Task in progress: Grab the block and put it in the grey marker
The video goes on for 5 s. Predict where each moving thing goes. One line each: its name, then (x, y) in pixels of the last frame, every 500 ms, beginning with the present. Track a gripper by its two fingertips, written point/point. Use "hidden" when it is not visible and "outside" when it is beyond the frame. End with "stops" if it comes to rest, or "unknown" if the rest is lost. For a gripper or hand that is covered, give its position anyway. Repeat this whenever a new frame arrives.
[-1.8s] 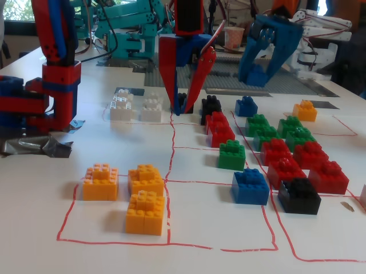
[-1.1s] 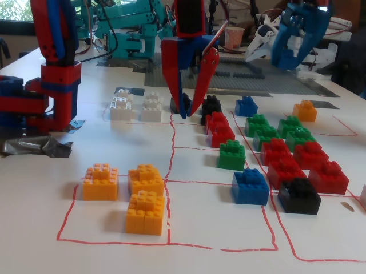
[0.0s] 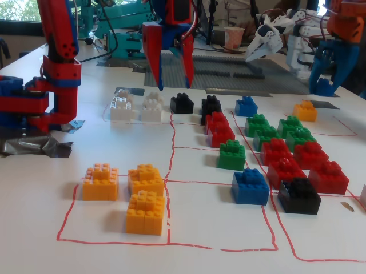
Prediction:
black toy block: (182, 103) (182, 103) (182, 103) (182, 103) (182, 103) (182, 103) (182, 103) (182, 101) (182, 90) (176, 72) (153, 60)
blue toy block: (323, 88) (321, 95) (319, 97) stops
left gripper: (161, 90)/(189, 88) (167, 97)/(193, 96) (169, 100)/(195, 99) (167, 101)/(196, 99) (169, 104)/(196, 103) (171, 105)/(195, 104) (172, 106)/(193, 105) (173, 103)/(193, 102) (173, 92)/(193, 90) (167, 73)/(186, 72) (144, 60)/(162, 59)
right gripper: (311, 92)/(331, 94) (307, 99)/(329, 100) (305, 98)/(330, 100) (304, 92)/(335, 96) (303, 64)/(315, 66) (309, 77)/(314, 78) (311, 93)/(315, 94) (309, 101)/(314, 103) (305, 100)/(311, 102) stops

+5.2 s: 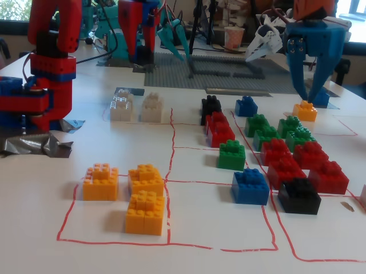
black toy block: (142, 56) (141, 57) (139, 66) (137, 77) (135, 85) (132, 86) stops
left gripper: (132, 56)/(150, 55) (129, 59)/(150, 56) (129, 69)/(150, 65) (127, 78)/(148, 75) (124, 86)/(144, 84) (121, 89)/(142, 87) (119, 88)/(145, 85) (124, 75)/(148, 72) (129, 63)/(151, 60) (141, 48)/(156, 46) (164, 37)/(170, 34)

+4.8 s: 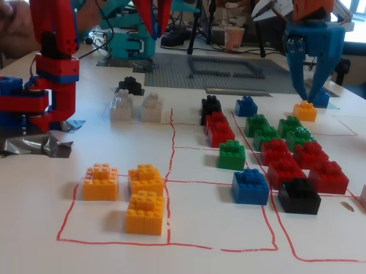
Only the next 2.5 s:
left gripper: (154, 39)/(161, 36) (178, 35)/(184, 32) (189, 44)/(194, 41) (188, 61)/(193, 58) (187, 77)/(192, 75) (186, 94)/(191, 92)

